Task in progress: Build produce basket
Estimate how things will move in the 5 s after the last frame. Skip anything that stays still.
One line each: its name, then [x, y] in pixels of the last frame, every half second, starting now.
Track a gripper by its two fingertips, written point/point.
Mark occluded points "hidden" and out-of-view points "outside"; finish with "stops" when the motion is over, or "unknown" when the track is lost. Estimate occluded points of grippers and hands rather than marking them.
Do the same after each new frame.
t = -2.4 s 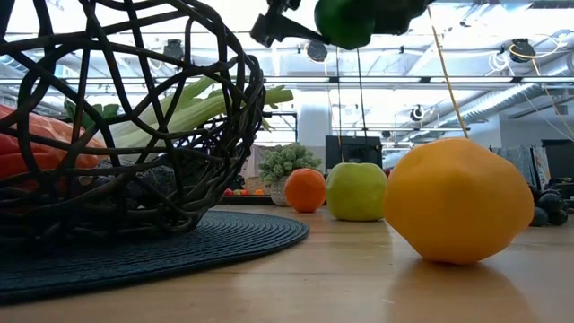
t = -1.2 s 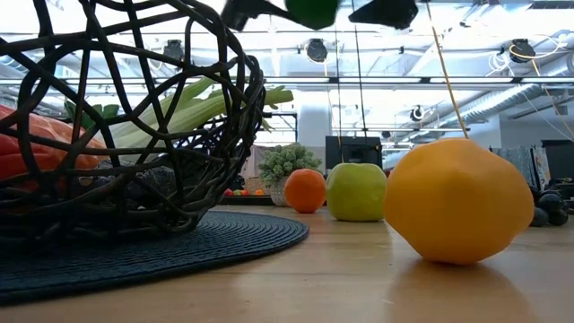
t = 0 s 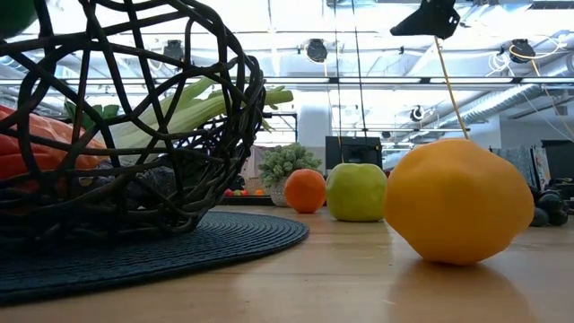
robot's left gripper: outside outside outside outside outside [179, 6]/outside [186, 13]/outside [176, 3]/outside [176, 3]/outside [182, 8]/outside [186, 11]/outside
robot's right gripper: outside/[395, 31] outside/[376, 6] outside/[381, 6] [416, 0]/[436, 63] [448, 64]/[428, 97] [490, 85]/[488, 120] [470, 66]/[486, 111] [419, 128]/[451, 157] [420, 174]/[449, 189] [434, 202]/[457, 211] [439, 190]/[452, 197]

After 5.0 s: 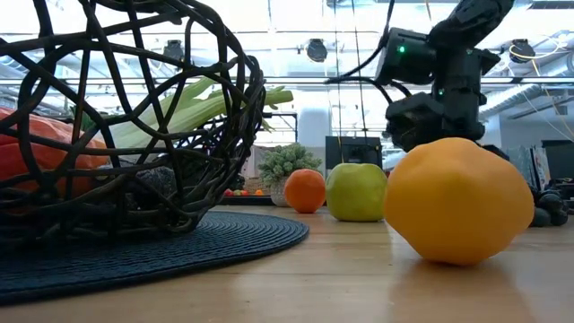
robot's left gripper: [186, 11]/outside [188, 11]/outside [191, 8]/outside [197, 4]/outside outside outside outside outside outside outside outside
robot's right gripper: [439, 190]/[452, 197] [396, 92]/[408, 108] outside/[352, 12] outside outside outside outside outside outside outside outside

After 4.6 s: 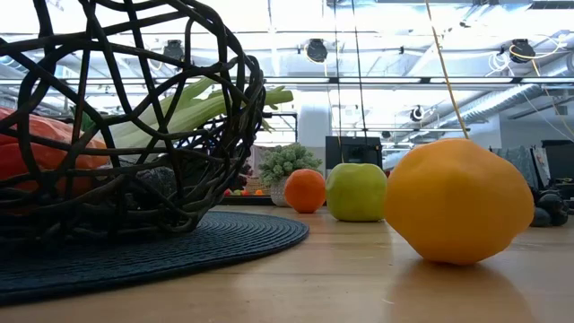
dark green cucumber: hidden hidden hidden hidden hidden hidden hidden hidden [154, 31] [129, 119] [106, 156]
robot's left gripper: outside outside outside outside outside outside outside outside [155, 20]/[163, 4] [151, 57]/[189, 12] [224, 9]/outside

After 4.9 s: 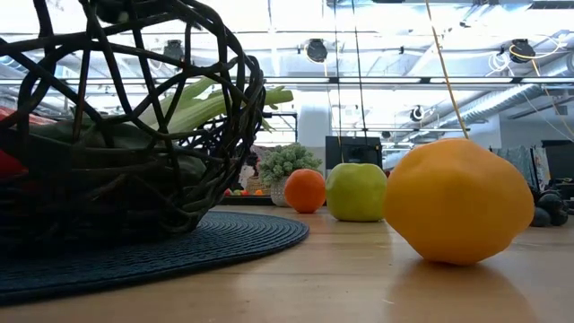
robot's left gripper: [213, 12]/outside outside [250, 6]/outside [221, 18]/outside outside outside outside outside outside outside outside
robot's right gripper: outside outside outside/[464, 21] outside outside outside outside outside outside outside outside

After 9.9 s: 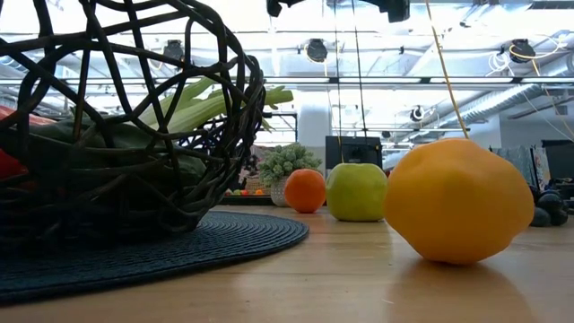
red bell pepper: hidden hidden hidden [37, 34] [7, 104] stops
green apple: [357, 192] [357, 192] [357, 192] [357, 192] [357, 192] [357, 192] [357, 192] [357, 192] [357, 192] [357, 192] [359, 171]
robot's left gripper: outside outside outside [53, 42]/outside [32, 57]/outside outside outside outside outside stops
robot's right gripper: outside outside outside/[365, 3] outside outside outside/[363, 2] outside/[386, 42] [391, 51]/[372, 76] [391, 123]/[367, 136] [372, 166]/[349, 170] [370, 184]/[350, 183]

